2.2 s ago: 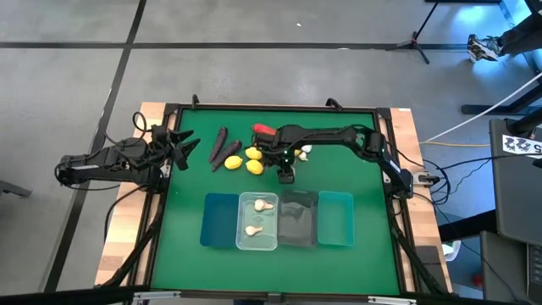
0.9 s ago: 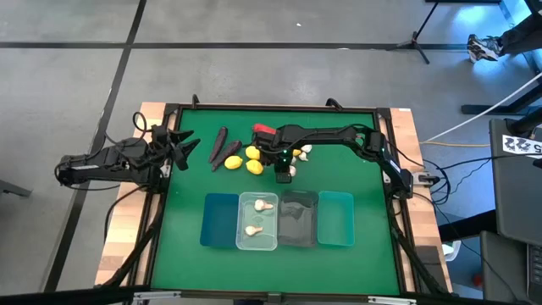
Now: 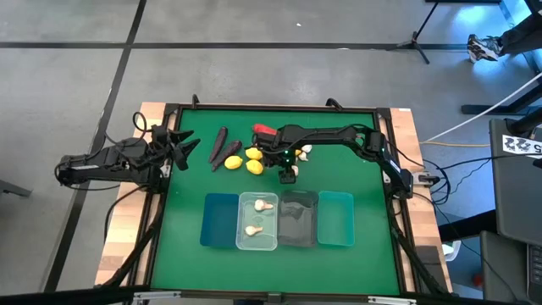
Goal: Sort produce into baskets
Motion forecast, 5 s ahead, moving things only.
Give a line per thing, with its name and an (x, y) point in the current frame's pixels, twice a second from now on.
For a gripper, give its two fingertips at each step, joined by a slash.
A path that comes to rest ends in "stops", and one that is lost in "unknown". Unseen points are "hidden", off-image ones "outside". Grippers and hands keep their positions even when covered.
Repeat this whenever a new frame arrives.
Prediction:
pinkish garlic bulb: (293, 170) (294, 168) (295, 167) (290, 167) (277, 181) (263, 213) (256, 222) (272, 203) (311, 176) (307, 181) (290, 196)
robot's right gripper: (285, 177)/(285, 165) (284, 172)/(284, 166) (285, 168)/(285, 168) (280, 166)/(280, 166) (258, 186)/(258, 185) (251, 233)/(251, 233) (242, 223)/(242, 223) (255, 207)/(255, 207) (303, 174)/(303, 174) (303, 175)/(303, 175) (281, 191)/(281, 191)

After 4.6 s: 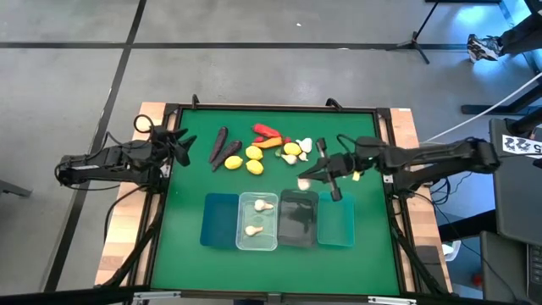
pinkish garlic bulb: (304, 183) (286, 199) (274, 209) (267, 220) (269, 230) stops
robot's right gripper: (299, 177)/(299, 177) (280, 192)/(280, 192) (268, 200)/(268, 200) (257, 209)/(256, 208) (261, 203)/(258, 196) (291, 164)/(291, 158) (287, 166)/(287, 159) (287, 167)/(287, 153) (289, 166)/(290, 152) stops

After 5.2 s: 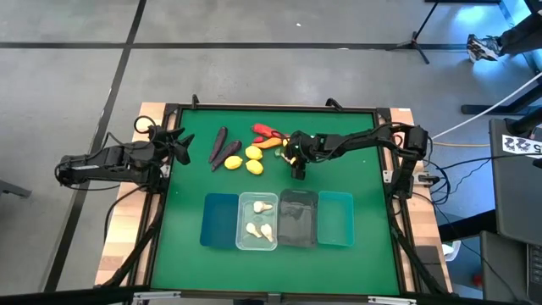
cream garlic bulb: (289, 158) (289, 153) (275, 170) (265, 193) (260, 208) (255, 211) (255, 216) (256, 222) stops
robot's right gripper: (291, 161)/(292, 155) (289, 158)/(291, 151) (276, 175)/(276, 168) (267, 200)/(264, 192) (261, 214)/(257, 206) (256, 221)/(252, 214) (259, 220)/(254, 209) (261, 193)/(257, 180) (297, 161)/(298, 149) (298, 161)/(300, 150) (299, 164)/(300, 154)

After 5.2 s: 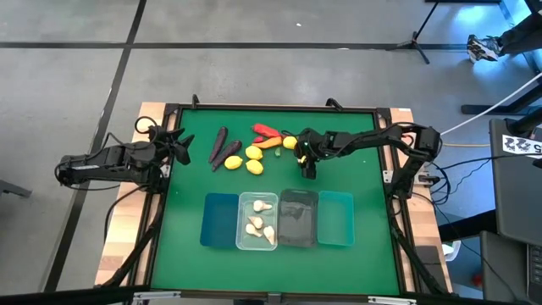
small white garlic bulb: (302, 159) (301, 159) (298, 157) (281, 171) (265, 198) (258, 212) (258, 210) (261, 215) stops
cream garlic bulb: (252, 230) (252, 230) (252, 230) (252, 230) (252, 230) (252, 230) (252, 232) (251, 238) stops
robot's right gripper: (299, 164)/(300, 154) (299, 162)/(300, 157) (295, 158)/(296, 153) (279, 174)/(279, 168) (264, 205)/(262, 198) (252, 219)/(249, 213) (255, 211)/(254, 204) (255, 206)/(252, 192) (282, 167)/(280, 152) (316, 147)/(318, 134) (316, 137)/(323, 125)

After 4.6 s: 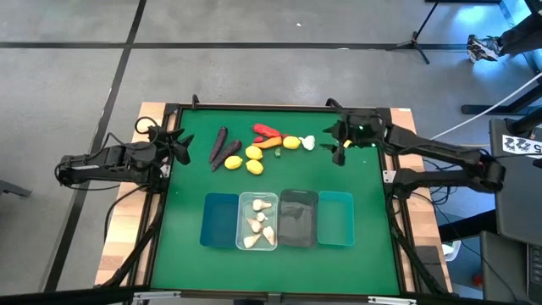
large white garlic bulb: (307, 142) (307, 142) (307, 142) (307, 142) (308, 141) (308, 141) (307, 137) (306, 132) (300, 144) (291, 176) (273, 194)
robot's right gripper: (320, 144)/(323, 131) (314, 139)/(321, 125) (306, 143)/(315, 128) (302, 146)/(310, 132) (304, 143)/(311, 133) (305, 143)/(311, 134) (305, 142)/(311, 134) (304, 130)/(310, 122) (296, 149)/(298, 138) (291, 184)/(290, 170) (269, 200)/(266, 187)

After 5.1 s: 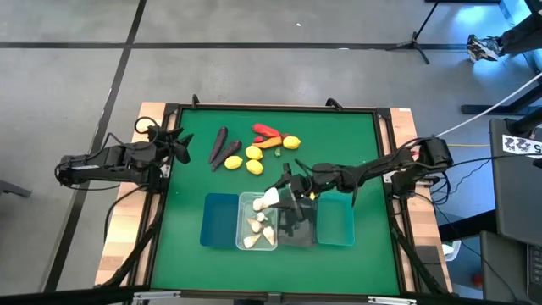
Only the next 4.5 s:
large white garlic bulb: (269, 197) (270, 197) (260, 206) (263, 208) stops
robot's right gripper: (268, 204)/(265, 191) (269, 205)/(266, 192) (261, 213)/(257, 200) (261, 211)/(258, 199) (260, 211)/(257, 192) (265, 193)/(262, 173) (285, 156)/(285, 137) (285, 141)/(289, 126) (288, 146)/(293, 133) (288, 145)/(293, 133)

